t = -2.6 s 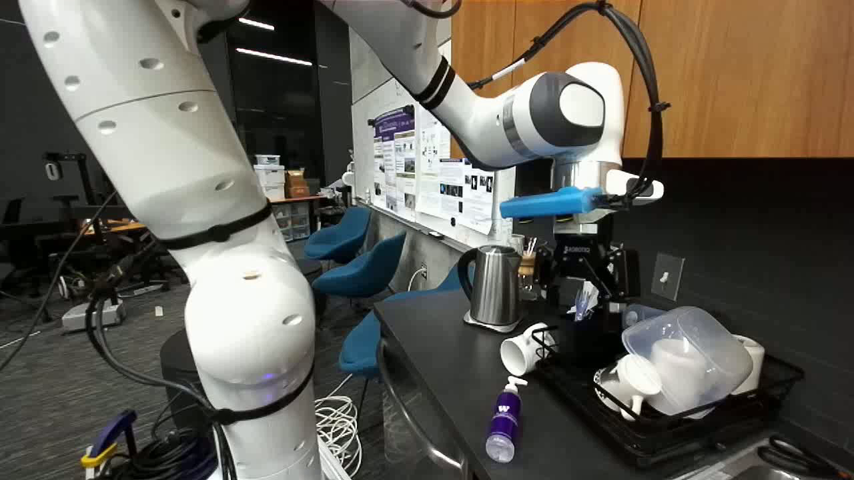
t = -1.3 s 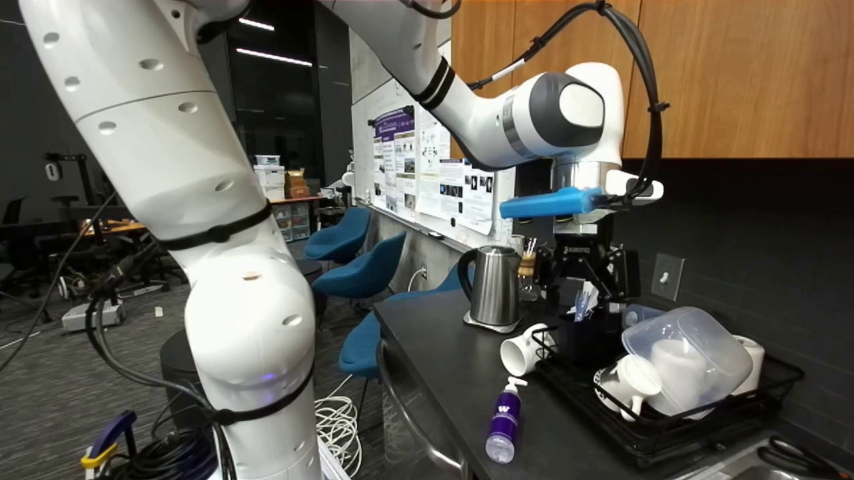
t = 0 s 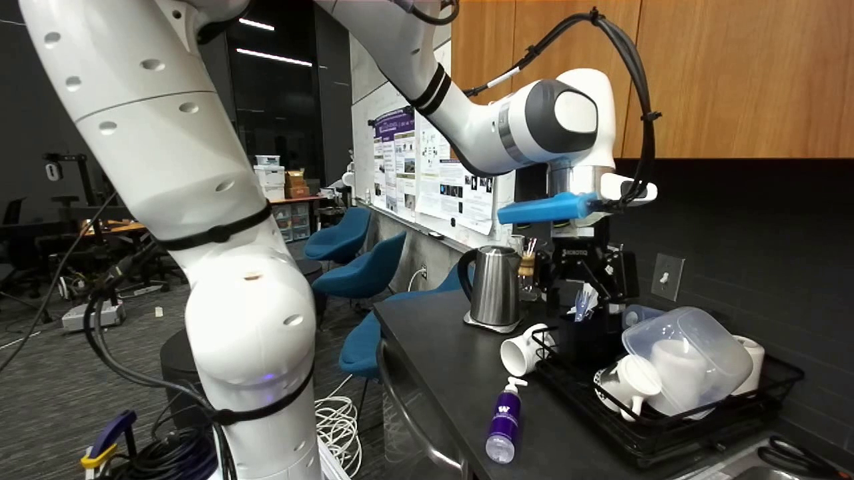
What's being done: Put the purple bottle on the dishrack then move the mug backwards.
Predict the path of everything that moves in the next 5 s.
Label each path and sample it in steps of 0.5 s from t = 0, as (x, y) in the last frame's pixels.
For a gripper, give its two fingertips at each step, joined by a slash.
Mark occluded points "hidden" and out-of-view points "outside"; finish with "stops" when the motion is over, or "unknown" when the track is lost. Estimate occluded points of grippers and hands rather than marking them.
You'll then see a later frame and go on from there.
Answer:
gripper: (609, 333)/(556, 321) (593, 369)/(542, 352) (584, 368)/(532, 355) (565, 362)/(515, 355) (552, 374)/(504, 366) (551, 384)/(507, 371) (535, 414)/(495, 395) (550, 428)/(508, 407) (567, 413)/(542, 402) (566, 409)/(525, 391) (545, 396)/(501, 379)

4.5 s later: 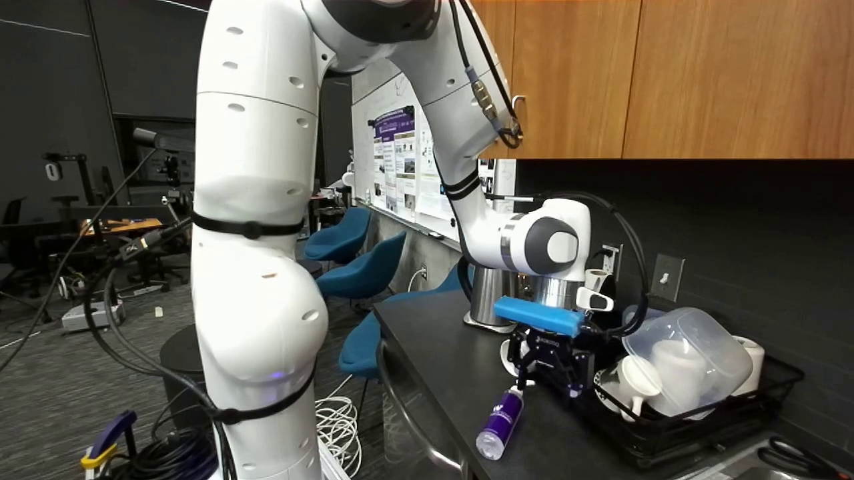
purple pump bottle: (502, 423) (509, 425) (510, 427) (506, 424) (510, 427) (517, 429) stops
gripper: (566, 409)/(524, 391) (543, 395)/(499, 378) (527, 395)/(484, 379) (521, 413)/(479, 395) (543, 417)/(501, 399) (554, 416)/(531, 407) (560, 417)/(530, 405) (568, 408)/(524, 390) (538, 410)/(497, 390) (542, 430)/(502, 409) (556, 437)/(521, 418)

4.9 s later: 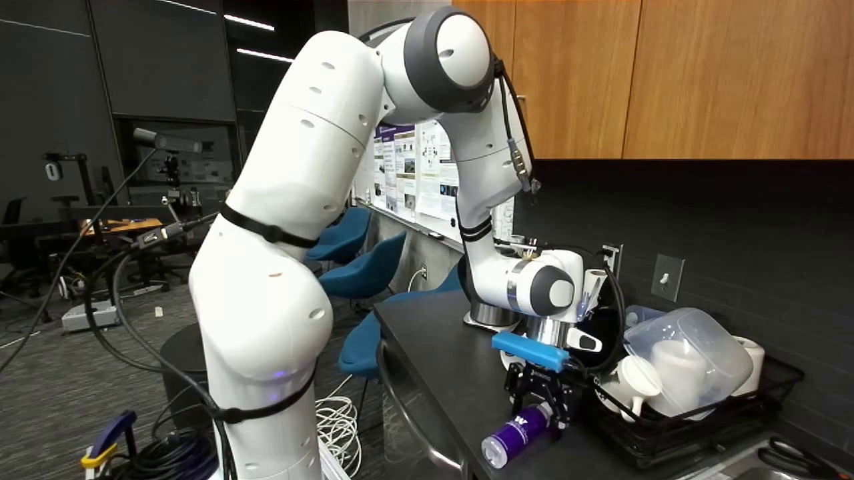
purple pump bottle: (520, 433) (522, 437) (541, 442) (553, 419) (544, 427) (534, 434) (514, 448) (534, 422) (547, 384) (552, 344) (556, 336)
gripper: (555, 439)/(517, 418) (551, 435)/(529, 423) (578, 443)/(553, 432) (593, 422)/(565, 414) (592, 418)/(564, 411) (579, 440)/(550, 431) (550, 469)/(522, 457) (577, 436)/(548, 428) (591, 392)/(562, 388) (589, 345)/(563, 346) (590, 333)/(567, 335)

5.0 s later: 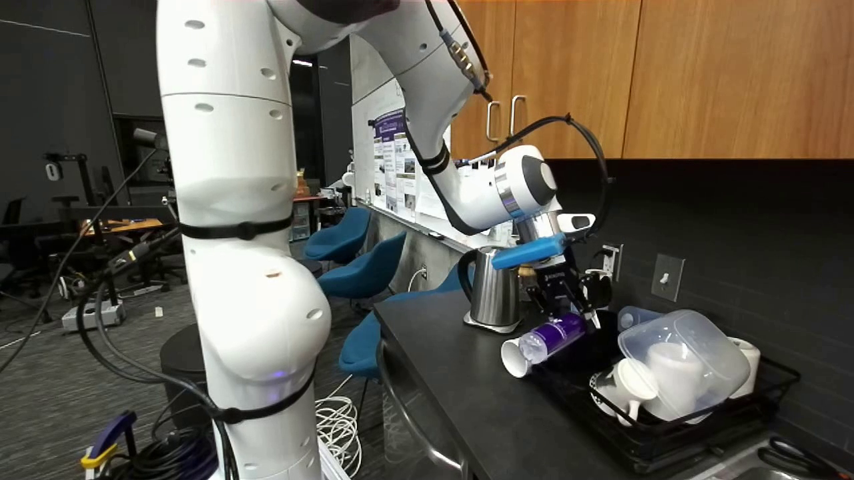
purple pump bottle: (556, 336) (568, 330) (599, 303) (583, 364) stops
gripper: (590, 333)/(567, 335) (601, 328)/(578, 329) (630, 297)/(607, 301) (631, 286)/(592, 295) (632, 286)/(590, 296) (625, 318)/(581, 325) (589, 350)/(546, 350) (563, 355)/(521, 353) (531, 352)/(489, 350) (516, 341)/(474, 342) (507, 326)/(468, 330)

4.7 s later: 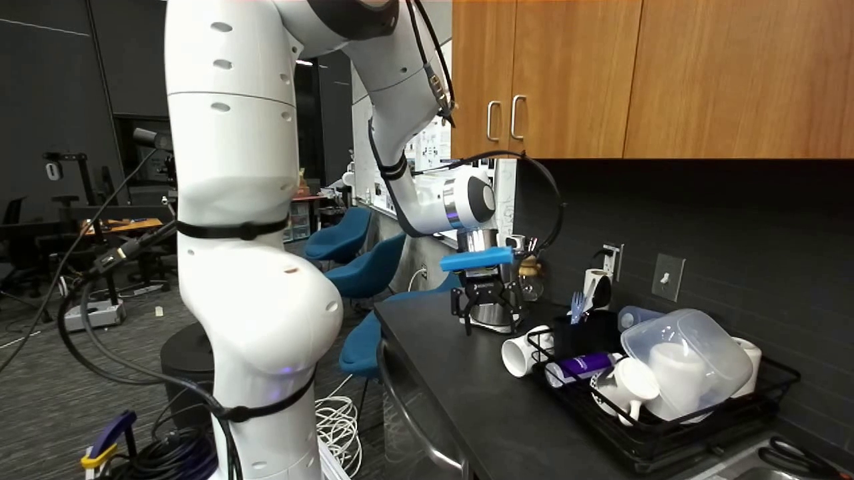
gripper: (513, 333)/(472, 336) (505, 321)/(466, 327) (503, 317)/(468, 327) (513, 316)/(479, 327) (534, 333)/(500, 345) (535, 344)/(500, 354) (537, 336)/(502, 346) (543, 320)/(510, 333) (543, 321)/(509, 334) (540, 323)/(507, 337) (525, 322)/(494, 334)

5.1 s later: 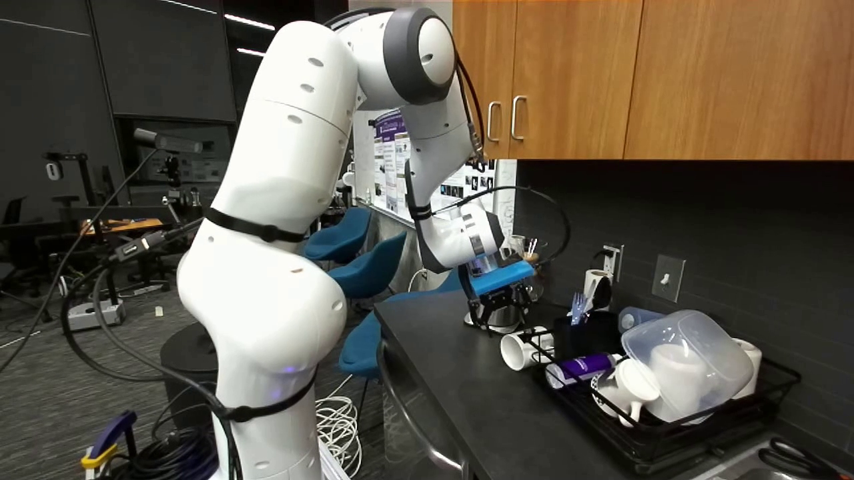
white mug: (527, 348) (527, 348) (528, 347) (534, 344) (538, 343) (538, 343) (538, 343) (538, 343) (548, 340) (561, 338) hidden
gripper: (524, 322)/(493, 335) (531, 327)/(499, 340) (532, 333)/(513, 341) (528, 333)/(524, 335) (527, 333)/(527, 333) (523, 345)/(523, 345) (513, 348)/(512, 349) (516, 339)/(516, 339) (530, 342)/(530, 342) (546, 339)/(546, 339) (554, 339)/(553, 339)

